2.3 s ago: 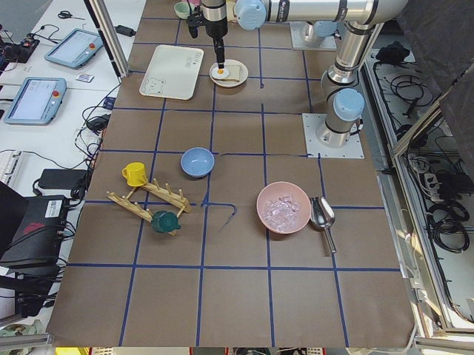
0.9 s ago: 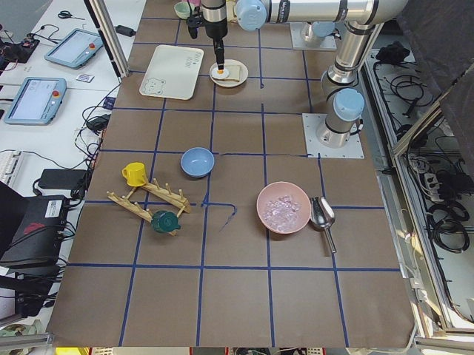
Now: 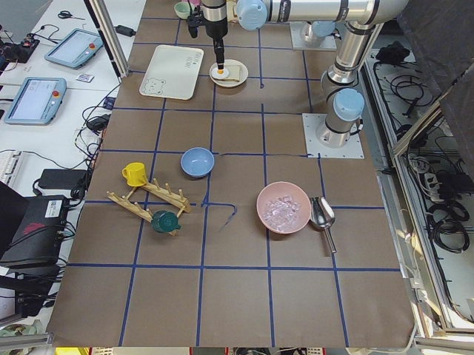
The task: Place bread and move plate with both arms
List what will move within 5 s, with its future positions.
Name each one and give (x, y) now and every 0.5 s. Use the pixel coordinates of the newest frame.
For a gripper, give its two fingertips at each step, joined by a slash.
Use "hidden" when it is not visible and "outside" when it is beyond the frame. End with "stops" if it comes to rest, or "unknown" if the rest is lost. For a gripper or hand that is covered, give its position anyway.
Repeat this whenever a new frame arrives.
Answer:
robot's right gripper: outside outside outside (237, 16)/(236, 7) (243, 18)/(242, 12) (244, 19)/(244, 15) (245, 17)/(245, 17) (245, 16)/(245, 15) (243, 12)/(243, 11) (239, 4)/(239, 3) (233, 10)/(233, 9)

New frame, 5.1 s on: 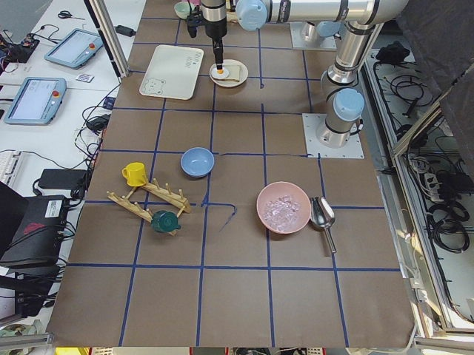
brown-crusted bread slice: (233, 16) (232, 42) (231, 60) (230, 67) (228, 68) stops
robot's left gripper: (220, 70)/(218, 55) (220, 70)/(219, 55) (220, 72)/(219, 57) (220, 72)/(219, 57) (219, 72)/(219, 57) (219, 72)/(219, 57) (219, 73)/(218, 58) (221, 73)/(219, 57) (226, 77)/(224, 62) (231, 82)/(227, 67) (233, 87)/(230, 73)
robot's right gripper: (232, 14)/(232, 14) (232, 43)/(232, 43) (230, 61)/(230, 60) (230, 66)/(230, 65) (229, 67)/(229, 66) (226, 67)/(226, 63) (217, 45)/(216, 34) (213, 3)/outside outside outside outside

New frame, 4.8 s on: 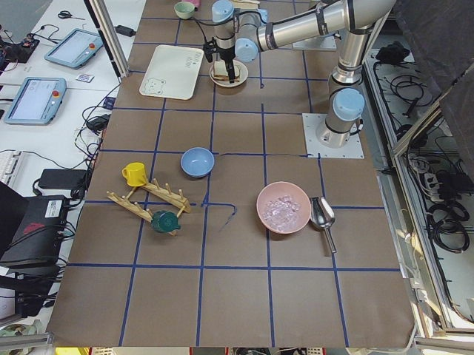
brown-crusted bread slice: (227, 70) (227, 70) (227, 70) (227, 70) (227, 70) (225, 69) (220, 66) (213, 62) (204, 58) (194, 56) (179, 59)
round cream plate: (229, 73) (229, 73) (229, 73) (228, 74) (227, 74) (225, 73) (221, 69) (215, 65) (208, 60) (198, 58) (184, 61)
pale bread slice: (229, 73) (229, 73) (229, 73) (228, 74) (227, 74) (225, 73) (221, 70) (214, 65) (206, 61) (201, 58) hidden
robot's left gripper: (232, 84)/(229, 70) (230, 90)/(227, 77) (228, 93)/(226, 83) (227, 94)/(226, 86) (227, 94)/(227, 88) (226, 90)/(226, 88) (222, 84)/(222, 83) (219, 80)/(219, 80) (210, 76)/(210, 75) (194, 70)/(194, 70) (181, 72)/(181, 71)

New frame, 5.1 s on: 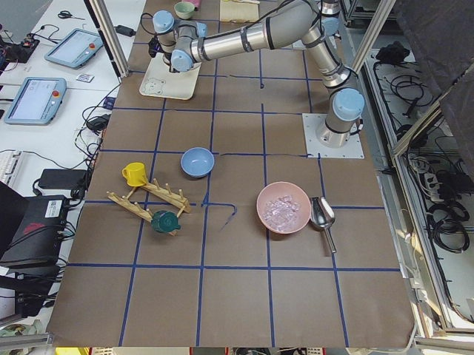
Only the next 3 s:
round cream plate: (181, 61) (175, 66) stops
robot's left gripper: (179, 73)/(179, 72) (172, 78)/(172, 77) (168, 82)/(170, 75) (165, 81)/(168, 66) (180, 73)/(184, 58) (201, 67)/(202, 52) (223, 69)/(223, 54)

